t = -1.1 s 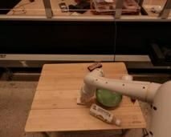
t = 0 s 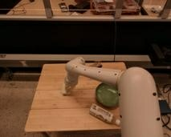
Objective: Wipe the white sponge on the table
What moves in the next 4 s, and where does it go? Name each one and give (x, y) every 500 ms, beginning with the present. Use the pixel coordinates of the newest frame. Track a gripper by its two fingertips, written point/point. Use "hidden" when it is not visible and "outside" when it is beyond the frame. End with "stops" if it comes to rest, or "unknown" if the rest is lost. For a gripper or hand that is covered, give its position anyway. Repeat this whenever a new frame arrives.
white sponge: (66, 89) (58, 93) (59, 104) (70, 108) (78, 102) (81, 96) (74, 92) (71, 92) (67, 92)
robot's right gripper: (68, 90)/(67, 90) (60, 94)/(59, 94) (62, 105)/(60, 105) (72, 110)/(70, 110) (81, 106)/(80, 106) (83, 99)/(82, 98) (76, 94)/(75, 93) (73, 93)/(71, 93) (68, 93)/(67, 93)

